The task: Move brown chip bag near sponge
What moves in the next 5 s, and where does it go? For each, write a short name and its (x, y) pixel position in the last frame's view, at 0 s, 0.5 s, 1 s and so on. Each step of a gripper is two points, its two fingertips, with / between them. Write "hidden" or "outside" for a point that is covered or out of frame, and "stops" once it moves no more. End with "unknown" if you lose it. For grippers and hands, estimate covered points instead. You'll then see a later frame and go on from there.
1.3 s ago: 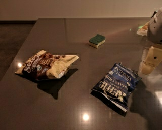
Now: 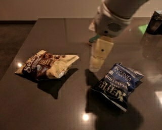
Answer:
brown chip bag: (47, 66) (47, 66) (47, 66) (46, 65) (45, 64) (45, 63) (45, 60) (50, 56) (61, 52) (75, 49) (85, 48)
robot gripper: (94, 71)/(90, 28) (76, 77)/(75, 36) (59, 83)/(61, 43) (56, 84)/(57, 48) (53, 81)/(55, 52) (54, 71)/(54, 60) (54, 60)/(55, 56) (62, 52)/(62, 48) (73, 45)/(74, 42) (88, 42)/(88, 40) (100, 42)/(100, 39)

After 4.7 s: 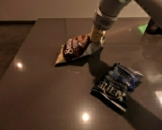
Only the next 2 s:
brown chip bag: (80, 48) (88, 48) (92, 49) (95, 49) (97, 49)
robot gripper: (93, 42)/(93, 39) (103, 42)/(103, 40) (108, 44)/(107, 41) (110, 45)/(109, 42) (112, 47)/(111, 43)

